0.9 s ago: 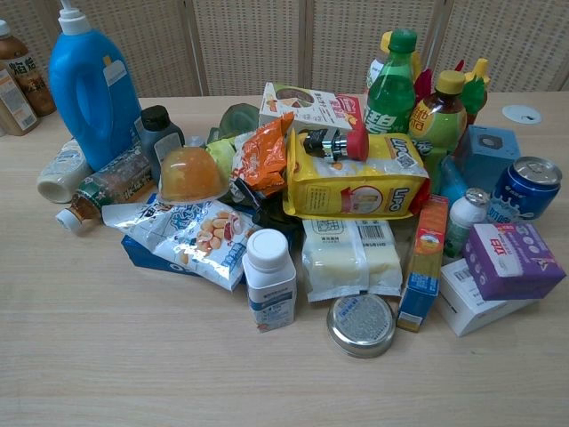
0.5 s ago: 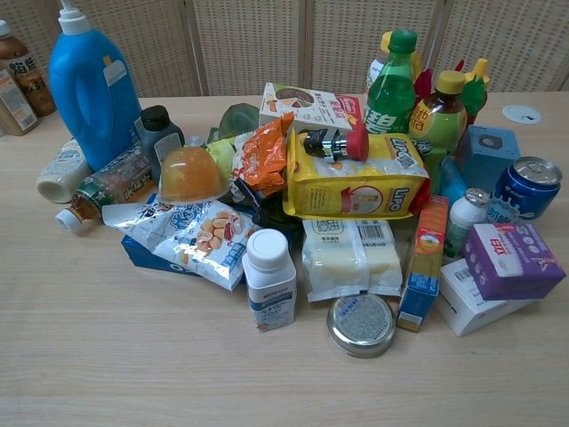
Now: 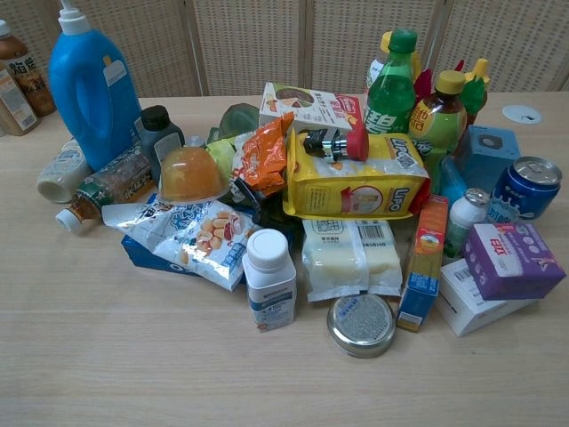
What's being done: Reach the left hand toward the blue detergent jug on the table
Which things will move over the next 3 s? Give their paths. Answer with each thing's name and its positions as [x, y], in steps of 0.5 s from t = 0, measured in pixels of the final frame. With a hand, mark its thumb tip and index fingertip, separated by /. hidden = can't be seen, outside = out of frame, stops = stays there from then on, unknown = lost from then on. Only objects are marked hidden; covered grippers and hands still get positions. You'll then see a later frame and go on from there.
blue detergent jug: [94, 96] [94, 96] [94, 96] [94, 96] [83, 95] [47, 61] [22, 12]
left robot hand: outside outside [71, 28]/[9, 32] [90, 32]/[42, 29] [106, 29]/[76, 16] outside outside

